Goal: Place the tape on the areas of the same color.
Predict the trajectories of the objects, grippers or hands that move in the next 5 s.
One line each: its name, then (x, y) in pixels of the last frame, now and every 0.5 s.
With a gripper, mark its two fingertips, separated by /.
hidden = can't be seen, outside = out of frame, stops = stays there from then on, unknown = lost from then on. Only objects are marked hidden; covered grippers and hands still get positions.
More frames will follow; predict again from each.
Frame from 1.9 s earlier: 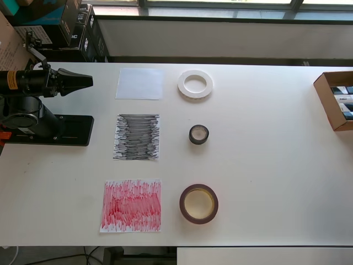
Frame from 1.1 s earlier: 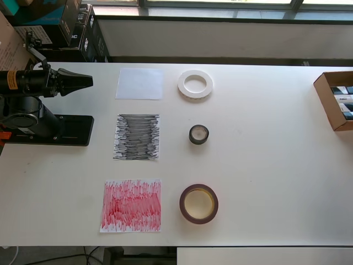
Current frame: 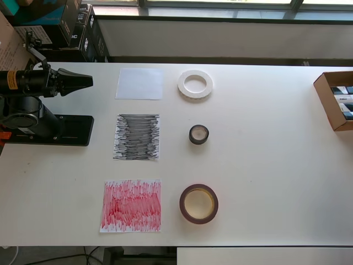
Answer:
robot's right gripper: (92, 80)/(92, 80) (92, 80)/(92, 80) (89, 69)/(89, 69) (110, 19)/(110, 19) outside (202, 23)/(202, 23) (207, 60)/(207, 60) (205, 99)/(205, 99) (196, 131)/(195, 133) (197, 130)/(196, 137) (203, 137)/(202, 144)

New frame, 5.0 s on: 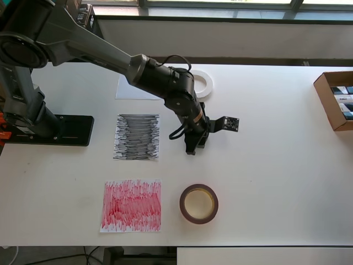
small black tape roll: (199, 135) (199, 135) (199, 135) (199, 135) (198, 136) (192, 139) (165, 139) (144, 134) (138, 134) stops
robot's right gripper: (203, 137)/(202, 144) (201, 139)/(200, 146) (200, 135)/(199, 142) (198, 135)/(198, 142) (198, 140)/(198, 142) (198, 143)/(197, 145) (166, 139)/(166, 141) (141, 137)/(141, 140) (138, 135)/(138, 137) (136, 135)/(136, 140) (149, 134)/(149, 139)

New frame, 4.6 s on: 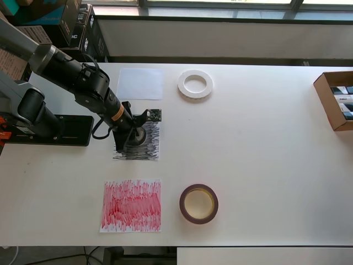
dark red tape roll: (199, 204) (199, 204) (199, 204) (199, 204) (199, 204) (199, 204) (199, 204) (199, 204) (199, 204) (199, 205) (188, 208)
robot's right gripper: (136, 135)/(136, 140) (157, 133)/(157, 139) (184, 129)/(184, 136) (196, 162)/(194, 168) (192, 215)/(188, 222) (198, 219)/(194, 226) (196, 217)/(191, 227) (193, 216)/(187, 225) (194, 214)/(189, 222) (191, 220)/(189, 223) (191, 224)/(189, 227)

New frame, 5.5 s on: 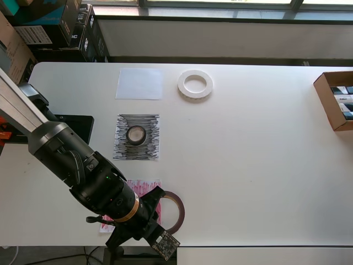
dark red tape roll: (163, 213) (149, 203) (145, 199) (132, 202) (128, 206) (129, 219) (132, 210) (131, 205) (132, 208) stops
robot's right gripper: (153, 227)/(150, 231) (139, 210)/(137, 214) (137, 212)/(134, 215) (122, 214)/(119, 218) (118, 218)/(115, 221) (120, 230)/(117, 233) (122, 221)/(119, 225) (122, 216)/(119, 220) (123, 217)/(117, 225) (141, 220)/(134, 231) (192, 127)/(190, 136)

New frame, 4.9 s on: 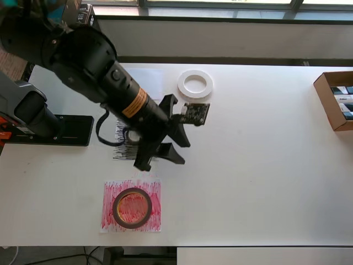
robot's right gripper: (185, 146)/(182, 156) (189, 86)/(190, 93) (190, 71)/(191, 77) (193, 76)/(192, 82) (199, 80)/(196, 86) (196, 88)/(194, 94) (194, 91)/(192, 97) (193, 89)/(192, 95) (193, 90)/(192, 95) stops

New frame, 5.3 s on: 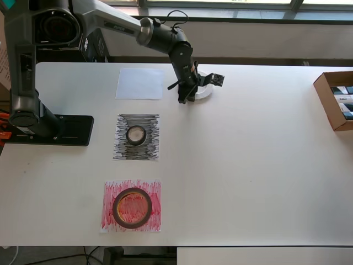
white tape roll: (195, 85) (193, 81) (191, 77) (181, 74) (166, 75) (157, 77) (147, 75) (141, 80) (138, 82) stops
robot's right gripper: (192, 93)/(191, 99) (193, 96)/(192, 100) (192, 93)/(192, 97) (182, 79)/(183, 83) (166, 84)/(167, 88) (161, 84)/(162, 88) (152, 79)/(154, 82) (147, 84)/(149, 87) stops

